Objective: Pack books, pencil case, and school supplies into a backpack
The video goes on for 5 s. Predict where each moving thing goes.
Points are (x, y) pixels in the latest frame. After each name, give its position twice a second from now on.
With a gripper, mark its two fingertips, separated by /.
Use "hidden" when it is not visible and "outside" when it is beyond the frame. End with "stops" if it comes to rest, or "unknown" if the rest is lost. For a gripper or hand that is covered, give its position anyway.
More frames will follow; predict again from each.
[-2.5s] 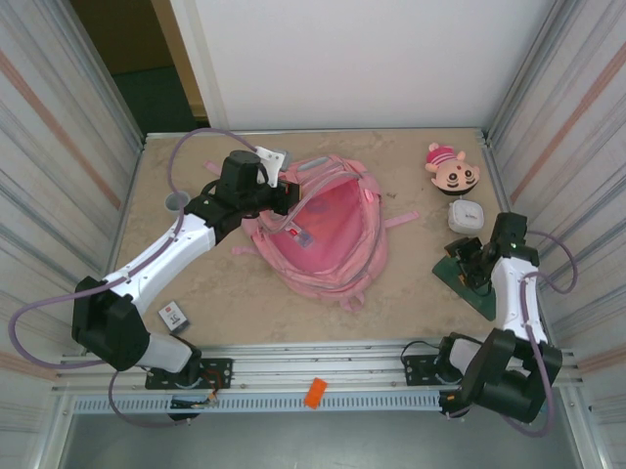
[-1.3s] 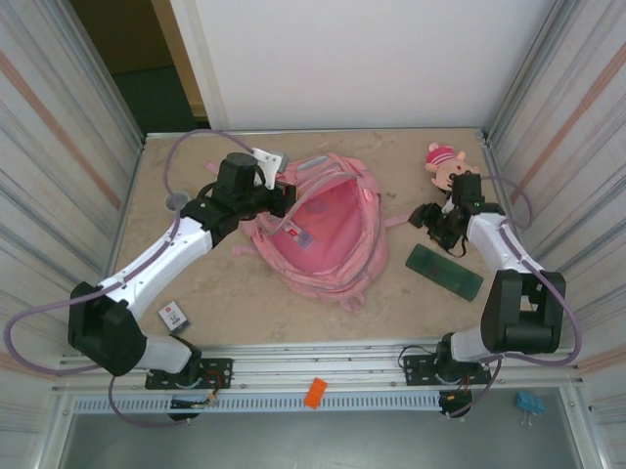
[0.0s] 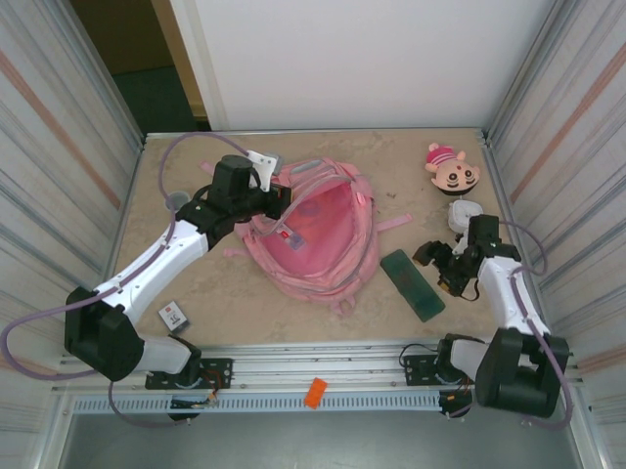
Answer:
dark green pencil case: (412, 285) (412, 285) (411, 284) (409, 282) (408, 281) (408, 278) (393, 263) (355, 245) (322, 237) (309, 234) (308, 234)
robot's right gripper: (415, 260)/(436, 282) (400, 247)/(433, 255) (388, 269)/(421, 273) (399, 255)/(432, 263) (388, 278)/(420, 292) (393, 278)/(416, 287) (393, 246)/(414, 256) (341, 242)/(360, 250) (312, 217)/(334, 232) (313, 253)/(329, 262) (304, 264)/(315, 272)

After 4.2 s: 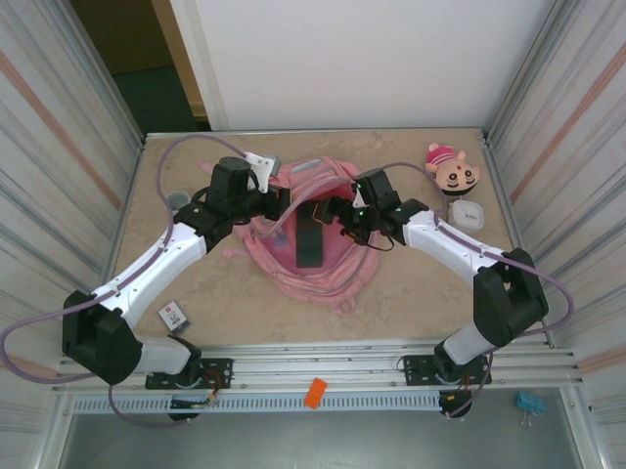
pink backpack: (310, 229) (310, 229) (310, 229) (310, 229) (310, 228) (309, 226) (309, 227) (311, 224) (315, 216) stops
dark green pencil case: (309, 234) (308, 234) (307, 227) (305, 208) hidden hidden hidden hidden hidden hidden hidden
robot's left gripper: (289, 191)/(290, 191) (289, 191)/(290, 191) (289, 191)/(290, 191) (289, 192)/(290, 192) (318, 248)/(320, 253) (315, 254)/(322, 277) (241, 214)/(266, 223) (236, 224)/(259, 224) (248, 229)/(267, 230) (265, 235)/(278, 237) (276, 243)/(279, 244)
robot's right gripper: (316, 218)/(339, 233) (310, 265)/(323, 273) (301, 250)/(310, 257) (316, 227)/(329, 237) (370, 219)/(388, 226) (357, 246)/(379, 240) (317, 292)/(328, 260) (315, 287)/(316, 276) (337, 253)/(337, 252) (348, 248)/(348, 248) (349, 247)/(349, 247)

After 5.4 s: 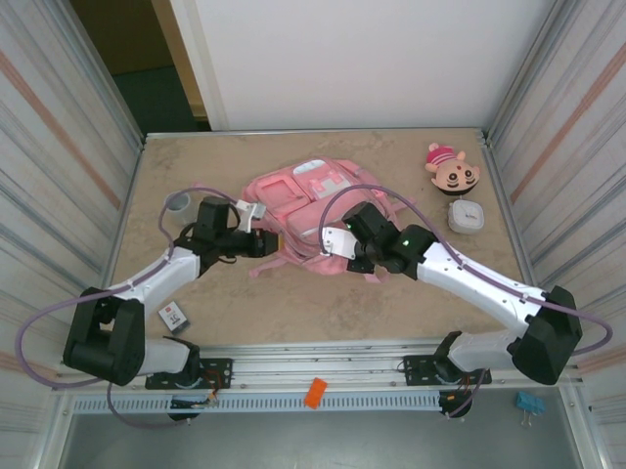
pink backpack: (319, 215) (319, 216) (317, 214) (322, 219) (327, 224) (333, 229) (322, 232) (320, 240) (322, 243) (319, 243) (319, 239)
robot's left gripper: (283, 242)/(285, 242) (299, 245)/(301, 245) (329, 257)/(330, 257) (304, 238)/(313, 251) (282, 235)/(289, 264) (288, 241)/(288, 248) (283, 258)/(283, 259) (292, 260)/(292, 260) (291, 256)/(293, 262) (301, 255)/(299, 291) (304, 270)/(304, 272)
robot's right gripper: (346, 249)/(346, 248) (347, 247)/(347, 246) (345, 241)/(345, 240) (358, 247)/(358, 246) (365, 259)/(365, 258) (369, 258)/(369, 257) (380, 244)/(380, 243) (373, 240)/(388, 228) (337, 278)/(352, 281) (354, 269)/(368, 279) (353, 269)/(366, 279)

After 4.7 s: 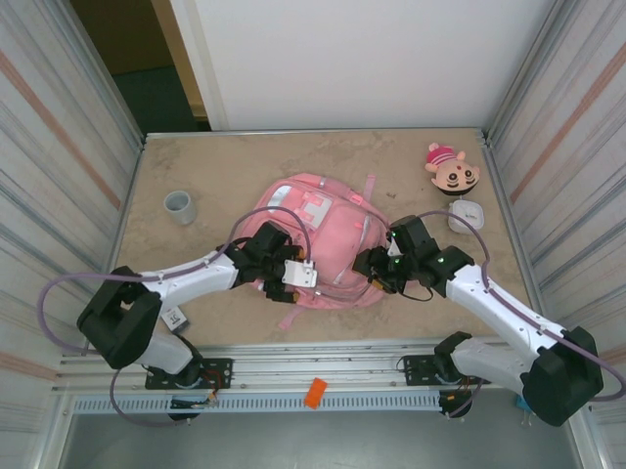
pink backpack: (318, 243) (320, 235) (321, 234) (321, 232) (321, 231) (314, 233) (308, 234) stops
robot's left gripper: (303, 259)/(298, 292) (308, 266)/(308, 268) (308, 264)/(309, 266) (309, 262)/(309, 264) (309, 258)/(310, 260) (304, 258)/(305, 260) (298, 263)/(299, 264) (298, 263)/(299, 264) (296, 243)/(307, 270) (325, 232)/(335, 267) (332, 248)/(333, 251)
robot's right gripper: (353, 270)/(367, 281) (355, 267)/(368, 275) (328, 276)/(343, 281) (325, 269)/(336, 270) (340, 261)/(342, 261) (387, 253)/(388, 253) (384, 249)/(397, 255) (354, 236)/(366, 245) (355, 228)/(356, 229) (351, 227)/(352, 228) (352, 229)/(359, 234)

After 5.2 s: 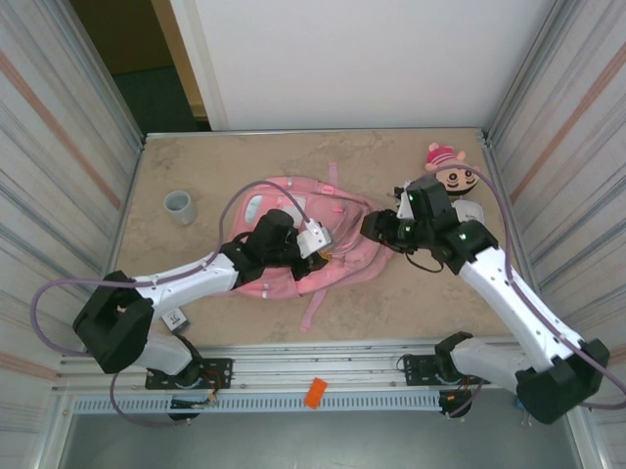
robot's right gripper: (360, 229)/(372, 235) (344, 269)/(358, 269) (338, 253)/(341, 253) (366, 242)/(366, 242) (359, 244)/(369, 244) (335, 262)/(347, 260) (341, 247)/(344, 247) (349, 246)/(349, 246) (351, 250)/(352, 250) (347, 246)/(353, 246) (341, 244)/(350, 244)

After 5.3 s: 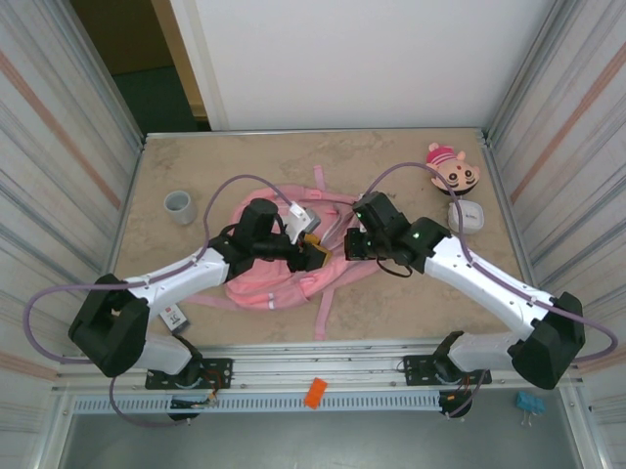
pink backpack: (299, 245) (300, 244) (301, 242) (301, 240) (308, 235) (315, 231) (315, 231) (315, 231) (310, 234) (305, 237) (301, 239)
robot's left gripper: (325, 245)/(331, 255) (280, 240)/(308, 248) (236, 290)/(262, 274) (232, 260)/(257, 241) (263, 255)/(284, 238) (288, 280)/(304, 263) (284, 264)/(293, 252) (296, 269)/(304, 259) (303, 264)/(304, 263) (284, 264)/(285, 263) (248, 252)/(248, 252)
robot's right gripper: (348, 245)/(349, 245) (354, 252)/(355, 252) (349, 262)/(349, 262) (330, 281)/(330, 281) (312, 279)/(313, 279) (316, 278)/(316, 278) (317, 279)/(317, 279) (318, 281)/(318, 281) (338, 281)/(339, 281) (352, 276)/(352, 276) (315, 290)/(316, 290)

